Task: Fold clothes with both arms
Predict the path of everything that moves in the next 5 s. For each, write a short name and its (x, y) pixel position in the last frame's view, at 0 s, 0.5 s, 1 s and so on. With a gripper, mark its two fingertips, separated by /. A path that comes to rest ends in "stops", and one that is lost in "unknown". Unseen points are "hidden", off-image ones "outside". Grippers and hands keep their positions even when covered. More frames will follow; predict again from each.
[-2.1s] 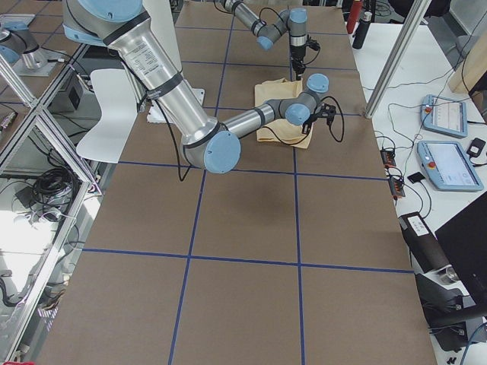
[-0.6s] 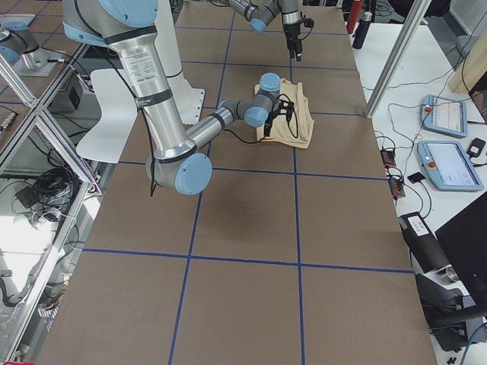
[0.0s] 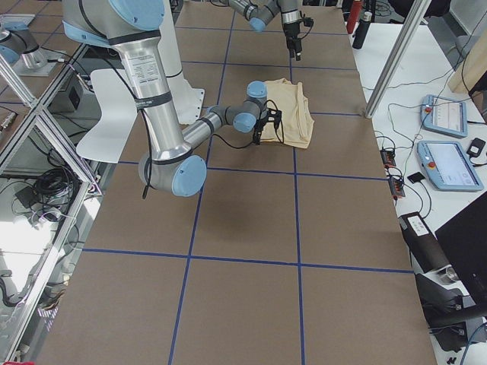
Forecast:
pale yellow shirt: (284, 113) (284, 113) (284, 113) (271, 121) (257, 127) (244, 131) (230, 136) stops
robot's left gripper: (293, 59)/(298, 61) (292, 59)/(297, 62) (291, 59)/(297, 62) (291, 59)/(296, 62) (290, 60)/(296, 63) (288, 60)/(294, 64) (276, 68)/(280, 72) (247, 83)/(252, 87) (230, 94)/(236, 99) (229, 99)/(234, 104) (230, 100)/(235, 105)
robot's right gripper: (261, 131)/(258, 144) (260, 135)/(259, 138) (258, 134)/(258, 135) (237, 133)/(237, 134) (206, 139)/(205, 139) (189, 134)/(187, 136) (225, 116)/(219, 128) (252, 103)/(248, 119) (259, 99)/(255, 115) stops

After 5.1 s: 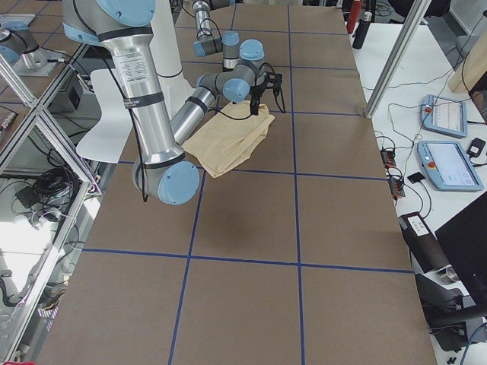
pale yellow shirt: (228, 137) (228, 137) (228, 136) (229, 135) (230, 134) (237, 130) (248, 123) (258, 120) (267, 116) (274, 114) (274, 114)
robot's left gripper: (231, 100)/(235, 105) (232, 101)/(236, 105) (233, 102)/(236, 106) (233, 103)/(235, 105) (237, 103)/(238, 103) (255, 95)/(255, 96) (275, 90)/(275, 90) (294, 95)/(295, 95) (304, 94)/(304, 94) (305, 91)/(307, 93) (293, 77)/(299, 81)

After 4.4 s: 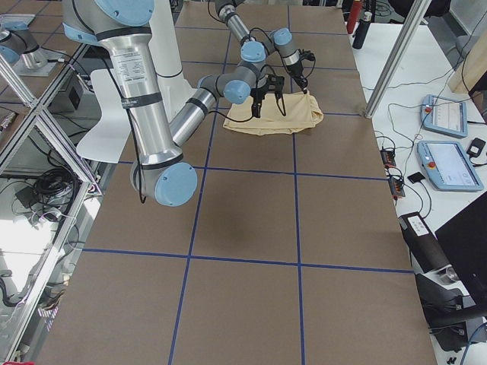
robot's left gripper: (306, 93)/(306, 93) (296, 80)/(302, 84) (287, 67)/(292, 72) (284, 63)/(287, 68) stops
robot's right gripper: (262, 100)/(258, 117) (262, 102)/(260, 118) (252, 107)/(252, 121) (239, 117)/(241, 128) (235, 121)/(238, 131) (234, 123)/(237, 134) (235, 128)/(238, 138) (233, 133)/(236, 143) (241, 125)/(245, 136) (258, 117)/(263, 127) (265, 122)/(270, 133)

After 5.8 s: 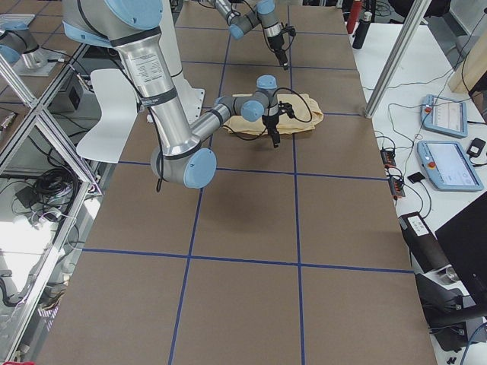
robot's left gripper: (282, 66)/(286, 70) (282, 66)/(286, 70) (282, 66)/(286, 70) (282, 66)/(286, 70) (282, 66)/(286, 70) (282, 66)/(286, 70) (283, 66)/(286, 70) (270, 73)/(275, 77) (243, 88)/(249, 90) (234, 91)/(242, 95) (230, 90)/(237, 97)
robot's right gripper: (270, 136)/(276, 147) (276, 134)/(282, 145) (285, 119)/(292, 130) (287, 121)/(294, 131) (282, 125)/(289, 135) (280, 131)/(287, 142) (287, 134)/(294, 146) (282, 126)/(288, 139) (271, 117)/(272, 133) (263, 116)/(263, 131) (262, 116)/(262, 131)

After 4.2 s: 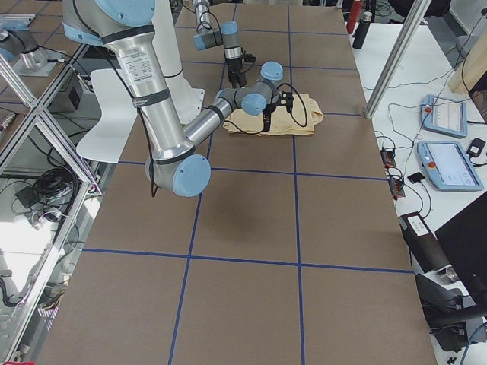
robot's left gripper: (237, 92)/(243, 94) (233, 90)/(240, 95) (228, 91)/(235, 98) (230, 95)/(235, 99) (232, 95)/(236, 99) (232, 95)/(237, 99) (233, 97)/(236, 99) (236, 98)/(236, 98) stops
robot's right gripper: (266, 116)/(266, 131) (262, 116)/(262, 131) (262, 116)/(262, 131) (262, 116)/(262, 132) (262, 116)/(262, 132) (262, 116)/(262, 132) (262, 117)/(262, 132) (262, 117)/(262, 132) (259, 113)/(257, 128) (246, 112)/(238, 125) (241, 118)/(230, 128)

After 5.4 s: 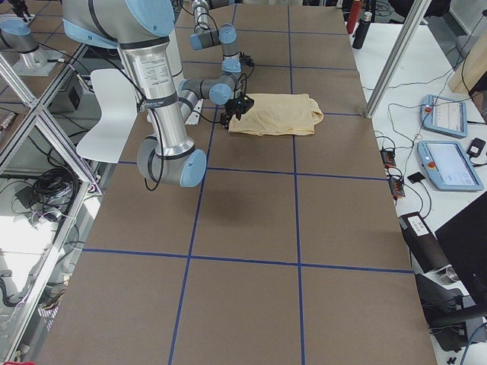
pale yellow shirt: (274, 115) (274, 115) (274, 115) (274, 115) (274, 115) (274, 115) (273, 114) (268, 113) (262, 113) (263, 113) (271, 113)
robot's left gripper: (239, 96)/(239, 96) (239, 96)/(239, 96) (239, 96)/(239, 96) (239, 96)/(239, 96) (239, 96)/(239, 96) (239, 96)/(239, 96) (238, 95)/(238, 95) (226, 91)/(226, 91) (218, 88)/(218, 88) (236, 79)/(236, 79) (266, 76)/(266, 77)
robot's right gripper: (236, 119)/(226, 129) (234, 121)/(224, 130) (234, 121)/(225, 131) (235, 121)/(226, 130) (234, 123)/(228, 130) (231, 126)/(231, 127) (231, 121)/(231, 122) (225, 116)/(224, 117) (217, 113)/(216, 113) (242, 108)/(242, 109) (271, 106)/(271, 107)

